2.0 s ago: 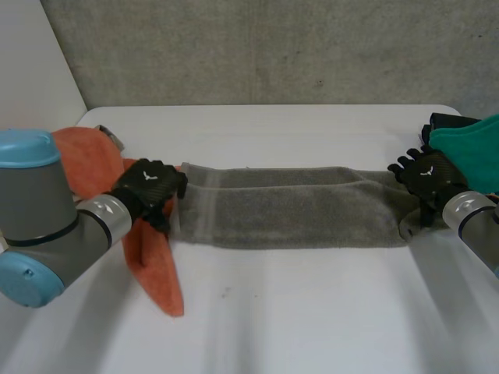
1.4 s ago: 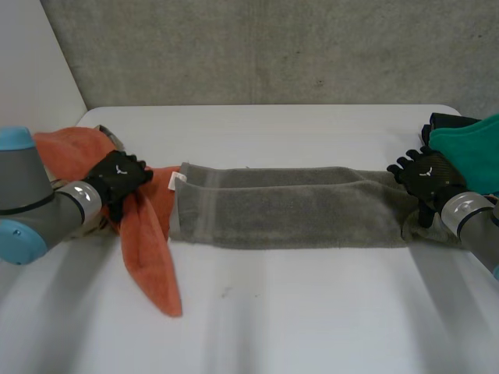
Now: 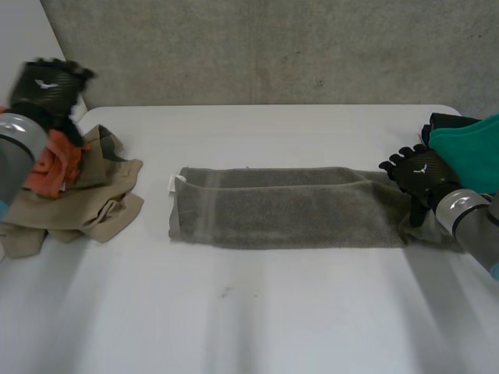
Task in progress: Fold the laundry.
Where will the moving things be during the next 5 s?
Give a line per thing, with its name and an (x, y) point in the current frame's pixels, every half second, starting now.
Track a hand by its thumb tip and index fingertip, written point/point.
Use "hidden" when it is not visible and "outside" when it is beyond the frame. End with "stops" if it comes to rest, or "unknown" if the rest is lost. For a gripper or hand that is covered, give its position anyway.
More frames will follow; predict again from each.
grey towel: (313, 209) (313, 209) (314, 209) (315, 209) (315, 209) (315, 209) (315, 209) (315, 209) (315, 209) (314, 211) (311, 154)
left robot hand: (80, 143)/(93, 75) (192, 202)/(201, 151) (190, 189)/(202, 138) (189, 176)/(203, 124) (196, 181)/(212, 130) (227, 240)/(243, 194) (219, 221)/(233, 183) (225, 208)/(242, 161) (218, 217)/(229, 185) (199, 210)/(211, 176) (188, 119)/(191, 90)
right robot hand: (415, 224)/(380, 166) (409, 242)/(373, 185) (404, 237)/(367, 182) (399, 232)/(362, 178) (395, 234)/(359, 180) (395, 257)/(363, 199) (396, 253)/(363, 194) (399, 243)/(366, 185) (404, 252)/(372, 193) (379, 207)/(347, 151) (385, 134)/(362, 98)

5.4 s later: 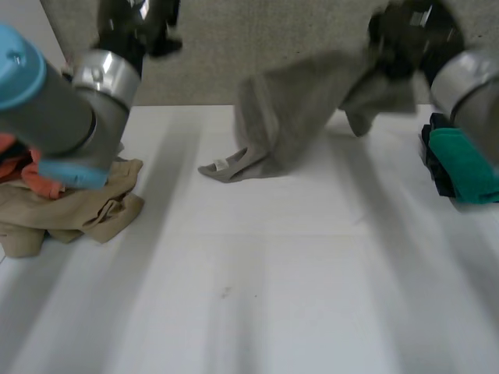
grey towel: (308, 109) (307, 163) (309, 189) (298, 197) (284, 126) (281, 106) (281, 190) (277, 192) (277, 193) (286, 199) (286, 199)
left robot hand: (179, 45)/(175, 20) (234, 160)/(244, 117) (266, 206)/(275, 170) (235, 183)/(239, 159) (189, 86)/(194, 73) (179, 90)/(185, 77) (184, 218)/(192, 191) (176, 233)/(185, 206) (188, 247)/(197, 220) (168, 221)/(177, 199) (160, 219)/(166, 199)
right robot hand: (390, 76)/(374, 56) (344, 142)/(326, 118) (321, 171)/(304, 148) (346, 185)/(331, 166) (373, 106)/(360, 94) (365, 109)/(352, 99) (344, 242)/(331, 226) (349, 240)/(337, 223) (350, 240)/(338, 224) (362, 273)/(317, 209) (412, 263)/(381, 223)

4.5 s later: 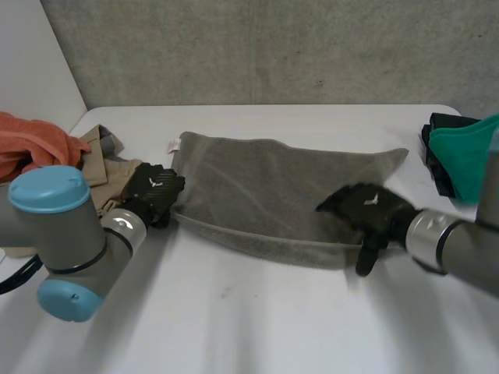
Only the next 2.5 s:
grey towel: (286, 199) (286, 199) (287, 213) (288, 173) (273, 75) (273, 156)
left robot hand: (168, 221)/(177, 199) (160, 219)/(166, 199) (143, 258)/(157, 238) (151, 140)/(157, 117) (129, 76)/(133, 52) (147, 183)/(153, 163)
right robot hand: (362, 273)/(317, 209) (412, 263)/(381, 223) (444, 270)/(422, 249) (444, 159)/(427, 140) (432, 78)/(420, 55) (400, 190)/(390, 176)

